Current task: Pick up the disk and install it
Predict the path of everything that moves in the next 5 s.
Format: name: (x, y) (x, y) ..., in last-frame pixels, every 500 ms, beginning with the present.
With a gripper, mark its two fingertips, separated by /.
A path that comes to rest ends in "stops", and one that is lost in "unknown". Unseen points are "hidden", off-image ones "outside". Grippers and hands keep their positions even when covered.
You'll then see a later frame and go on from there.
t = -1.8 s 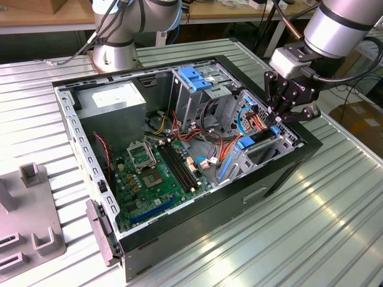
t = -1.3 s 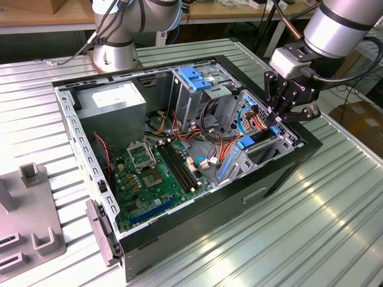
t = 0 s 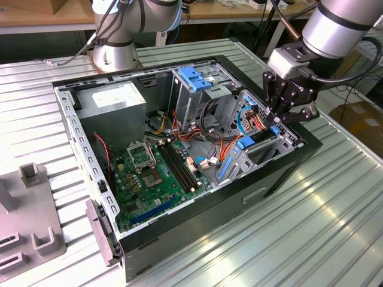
gripper: (270, 123)/(270, 123) (270, 121)/(270, 121) (273, 114)/(273, 114) (267, 110)/(268, 110) (261, 103)/(261, 103) (257, 100)/(257, 100) (257, 102)/(257, 102) (254, 102)/(258, 106) (249, 104)/(254, 108) (258, 117)/(259, 118) (261, 121)/(262, 123)

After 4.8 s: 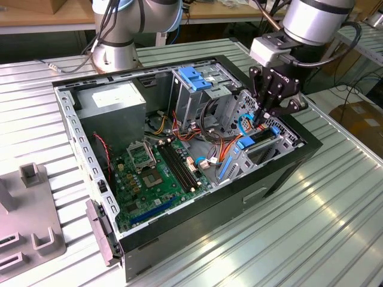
gripper: (260, 120)/(261, 121) (262, 124)/(264, 126) (263, 126)/(265, 128) stops

